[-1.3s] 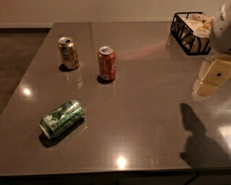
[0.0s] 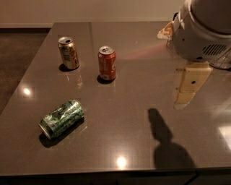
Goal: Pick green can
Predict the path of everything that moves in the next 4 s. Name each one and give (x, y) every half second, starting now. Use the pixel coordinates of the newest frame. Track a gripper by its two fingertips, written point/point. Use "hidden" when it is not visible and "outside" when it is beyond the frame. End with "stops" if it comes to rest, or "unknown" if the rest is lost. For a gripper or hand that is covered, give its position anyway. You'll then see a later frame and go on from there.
green can: (61, 119) (61, 119) (61, 119) (61, 119) (61, 119) (61, 119) (61, 119) (61, 119) (61, 114)
robot gripper: (179, 107)/(159, 35) (165, 109)/(143, 43) (150, 112)/(127, 50) (134, 117)/(109, 60) (115, 127)/(90, 76) (95, 137)/(70, 91) (83, 137)/(63, 101) (75, 133)/(61, 109) (71, 126)/(60, 106)

